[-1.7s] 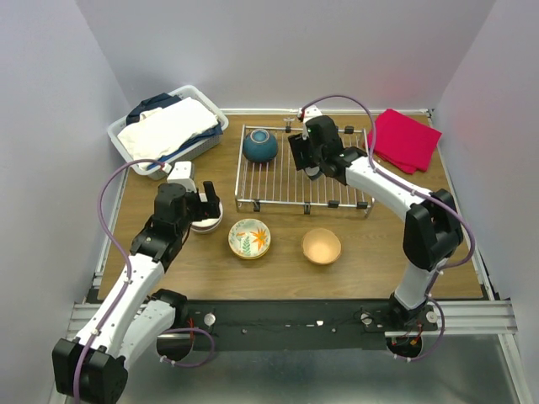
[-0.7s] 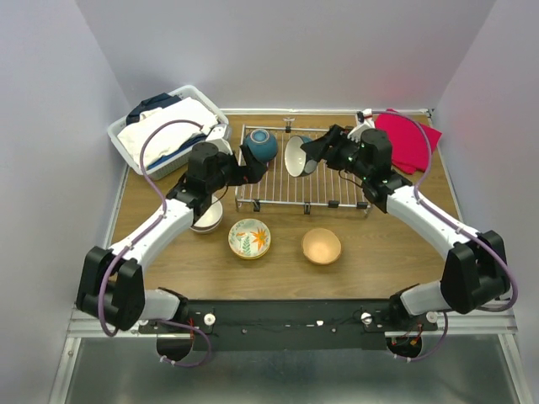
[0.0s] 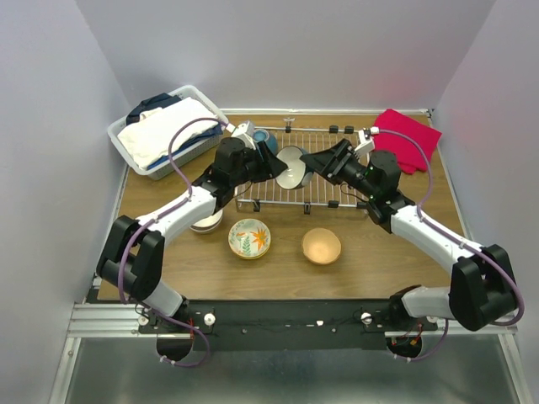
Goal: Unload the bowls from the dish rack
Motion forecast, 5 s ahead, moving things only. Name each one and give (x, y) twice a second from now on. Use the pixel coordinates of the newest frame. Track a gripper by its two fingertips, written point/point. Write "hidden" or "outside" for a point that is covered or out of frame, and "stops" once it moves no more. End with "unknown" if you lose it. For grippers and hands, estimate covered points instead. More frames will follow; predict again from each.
teal bowl with white interior: (294, 167) (292, 196) (289, 225) (287, 254) (293, 259) (310, 249) (307, 245) (301, 243) stops
orange bowl: (322, 246) (322, 246) (322, 246) (322, 246) (328, 243) (346, 235) stops
robot's left gripper: (275, 167)/(285, 165) (282, 170)/(282, 170) (267, 200)/(267, 200) (275, 244)/(275, 244) (279, 248)/(279, 248) (301, 237)/(301, 237) (293, 234)/(293, 234) (278, 220)/(295, 232) (250, 174)/(274, 190) (261, 143)/(277, 164) (262, 141)/(273, 163)
robot's right gripper: (302, 157)/(310, 164) (306, 161)/(316, 168) (323, 165)/(345, 165) (332, 168)/(358, 168) (339, 167)/(366, 168) (344, 166)/(371, 167) (344, 166)/(372, 167) (335, 167)/(363, 167) (338, 160)/(366, 160) (348, 165)/(377, 166) (350, 169)/(379, 169)

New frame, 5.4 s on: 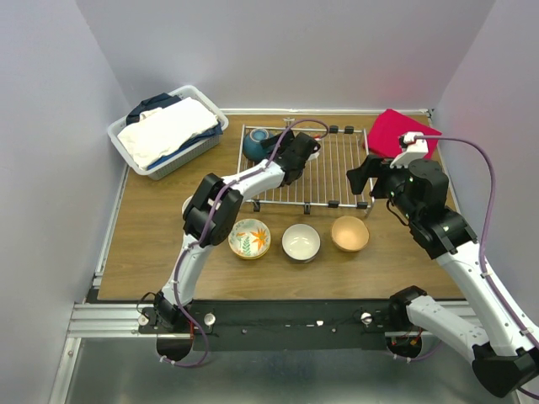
dark blue bowl with brown interior: (259, 145) (259, 144) (259, 144) (260, 142) (263, 140) hidden (260, 152) (267, 158) (272, 159) (273, 162) (277, 177)
robot's left gripper: (260, 142)/(270, 164) (261, 138)/(270, 159) (260, 138)/(269, 158) (261, 139)/(270, 155) (263, 135)/(277, 150) (256, 133)/(277, 143) (247, 150)/(269, 149) (256, 156)/(274, 147) (261, 159)/(277, 147) (258, 167)/(274, 155) (248, 158)/(270, 151)
robot's right gripper: (350, 171)/(379, 171) (349, 172)/(377, 172) (348, 173)/(377, 172) (348, 172)/(376, 172) (345, 170)/(372, 170) (335, 165)/(360, 168) (304, 169)/(321, 167) (285, 175)/(294, 166) (274, 175)/(279, 165) (271, 171)/(271, 171) (281, 180)/(281, 180)

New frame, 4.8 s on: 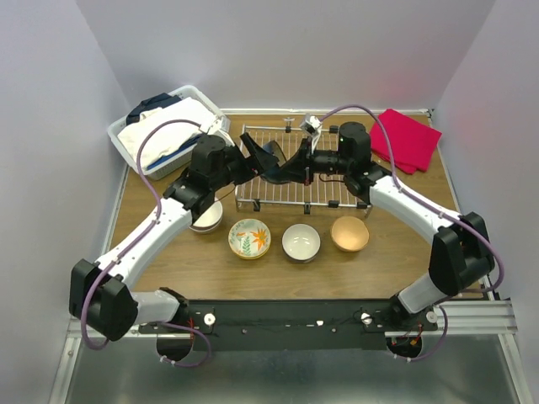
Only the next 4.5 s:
dark blue bowl with brown interior: (275, 162) (281, 198) (291, 224) hidden (302, 238) stops
robot's left gripper: (256, 166)/(275, 157) (205, 159)/(234, 161) (162, 194)/(194, 191) (156, 197)/(189, 193) (156, 198)/(189, 194) (150, 204)/(184, 200) (132, 214)/(168, 209) (118, 224)/(154, 217) (108, 236)/(141, 226) (101, 251)/(131, 238)
robot's right gripper: (275, 174)/(275, 174) (285, 209)/(285, 209) (281, 239)/(281, 239) (289, 250)/(289, 250) (287, 257)/(293, 250) (258, 242)/(278, 221) (269, 160)/(295, 155) (386, 137)/(417, 148) (426, 185)/(458, 195) (432, 204)/(464, 212)

